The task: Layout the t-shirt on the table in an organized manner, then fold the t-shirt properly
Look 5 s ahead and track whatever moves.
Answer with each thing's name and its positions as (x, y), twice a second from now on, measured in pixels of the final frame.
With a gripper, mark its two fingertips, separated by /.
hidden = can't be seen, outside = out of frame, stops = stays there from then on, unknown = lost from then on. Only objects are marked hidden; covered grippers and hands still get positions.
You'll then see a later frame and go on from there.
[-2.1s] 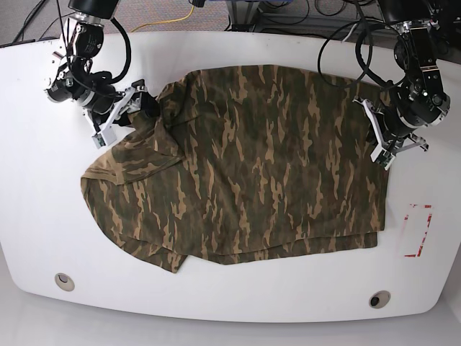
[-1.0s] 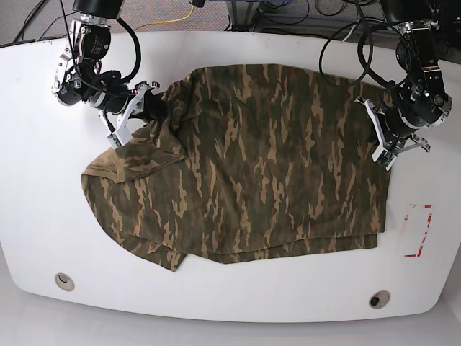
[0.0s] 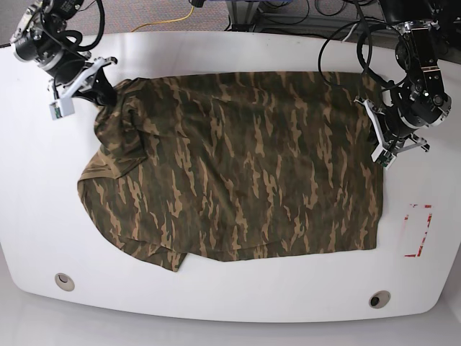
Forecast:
camouflage t-shirt: (236, 167) (232, 154) (230, 145) (229, 142) (228, 141) (228, 141) (228, 141) (224, 140) (205, 133) (187, 123) (176, 117)
robot's left gripper: (369, 146)/(369, 145) (355, 143)/(355, 142) (348, 141)/(348, 141) (349, 141)/(348, 141) (348, 139)/(348, 138) (348, 141)/(348, 141) (350, 141)/(349, 141) (350, 141)/(349, 141) (349, 141)/(349, 141) (349, 141)/(349, 141) (321, 134)/(321, 134)
robot's right gripper: (111, 104)/(110, 104) (108, 70)/(107, 70) (114, 43)/(113, 42) (92, 35)/(82, 21) (86, 91)/(70, 77) (126, 116)/(99, 116) (128, 99)/(99, 109) (116, 99)/(115, 99) (69, 100)/(68, 100) (86, 76)/(69, 71) (93, 77)/(75, 73)

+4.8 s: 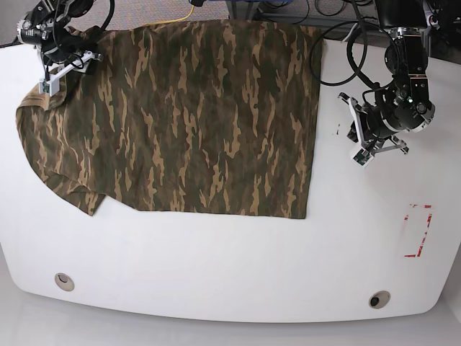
camouflage t-shirt: (176, 118) (176, 115) (176, 115) (175, 116) (196, 124) (217, 124) (223, 125) (226, 127) (228, 127) (229, 133) (230, 139)
robot's left gripper: (348, 141)/(348, 141) (261, 137)/(261, 137) (249, 132)/(241, 121) (250, 131)/(246, 126) (283, 154)/(279, 151) (319, 164)/(314, 161) (326, 164)/(321, 160) (326, 164)/(322, 160) (326, 164)/(322, 161) (328, 167)/(323, 164) (336, 181)/(332, 178)
robot's right gripper: (91, 74)/(73, 70) (93, 77)/(75, 73) (89, 79)/(71, 75) (89, 81)/(71, 78) (77, 94)/(57, 90) (78, 93)/(58, 90) (98, 97)/(64, 91) (101, 99)/(100, 99) (111, 111)/(110, 111) (115, 148)/(114, 148) (119, 179)/(119, 179)

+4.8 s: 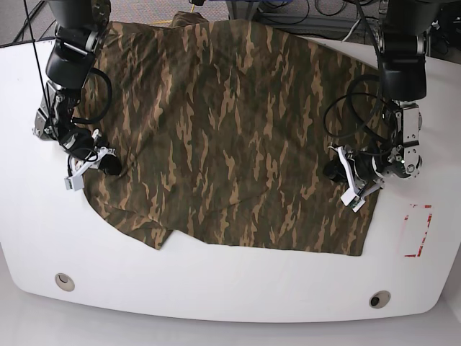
camouflage t-shirt: (230, 138) (230, 141) (231, 142) (232, 142) (232, 142) (230, 147) (223, 159) (220, 167) (220, 168) (220, 165) (220, 163)
robot's left gripper: (333, 175)/(328, 172) (338, 183)/(334, 181) (363, 187)/(357, 184) (366, 168)/(361, 164) (361, 143)/(356, 138) (362, 138)/(357, 134) (352, 156)/(347, 153) (346, 169)/(341, 167) (346, 161)/(340, 157) (366, 160)/(360, 156) (409, 149)/(391, 140)
robot's right gripper: (116, 169)/(116, 169) (124, 193)/(123, 193) (110, 208)/(89, 212) (103, 144)/(90, 148) (122, 114)/(121, 114) (117, 130)/(117, 130) (108, 157)/(108, 157) (112, 178)/(112, 178) stops

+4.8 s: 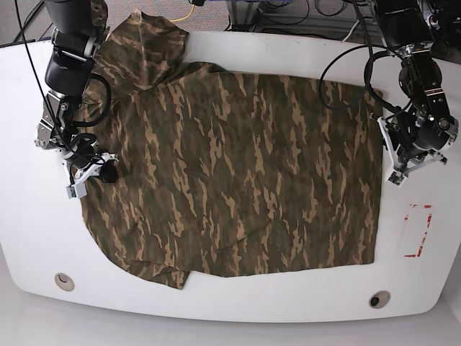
robot's left gripper: (395, 155)/(388, 151) (407, 138)/(388, 127) (410, 117)/(395, 110) (411, 120)/(396, 113) (411, 123)/(396, 116) (411, 123)/(396, 116) (411, 123)/(396, 116) (412, 123)/(398, 116) (413, 103)/(399, 100) (402, 92)/(389, 89) (384, 98)/(371, 96)
robot's right gripper: (112, 178)/(112, 178) (117, 169)/(107, 170) (100, 145)/(72, 147) (82, 100)/(57, 94) (90, 95)/(67, 88) (100, 100)/(77, 95) (107, 100)/(86, 96) (102, 99)/(102, 99) stops

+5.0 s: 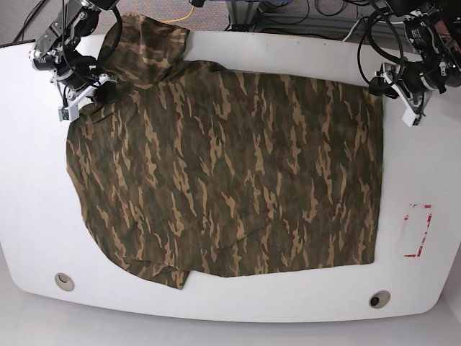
camouflage t-shirt: (220, 163) (220, 163) (220, 163) (220, 162) (223, 160) (221, 168) (220, 175) (219, 182) (220, 189) (220, 196) (220, 196)
robot's left gripper: (384, 98)/(371, 96) (376, 104)/(360, 101) (367, 108)/(363, 107) (366, 107)/(364, 107) (377, 105)/(374, 105) (384, 125)/(381, 124) (372, 140)/(370, 139) (366, 148)/(364, 147) (367, 164)/(365, 163) (367, 169)/(365, 169) (380, 171)/(365, 170)
robot's right gripper: (101, 99)/(100, 99) (98, 98)/(98, 98) (98, 97)/(98, 97) (98, 98)/(97, 97) (84, 102)/(84, 102) (79, 106)/(78, 106) (82, 131)/(81, 131) (86, 143)/(85, 143) (78, 160)/(77, 160) (85, 175)/(84, 175) (106, 171)/(79, 168)

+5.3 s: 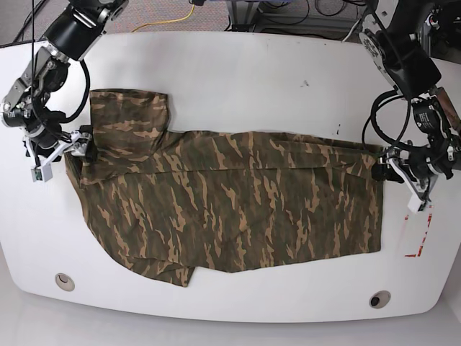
robot's left gripper: (392, 182)/(375, 180) (417, 200)/(400, 196) (419, 193)/(402, 188) (419, 192)/(402, 188) (418, 188)/(401, 183) (417, 184)/(399, 179) (416, 180)/(398, 176) (414, 171)/(396, 166) (413, 169)/(396, 164) (411, 166)/(393, 160) (411, 164)/(393, 158)
robot's right gripper: (93, 162)/(62, 162) (107, 132)/(80, 130) (118, 123)/(93, 120) (134, 120)/(110, 119) (129, 114)/(129, 114) (131, 159)/(130, 159) (141, 202)/(140, 202) (153, 238)/(152, 238) (166, 260)/(152, 251) (154, 217)/(130, 220) (162, 147)/(135, 154)

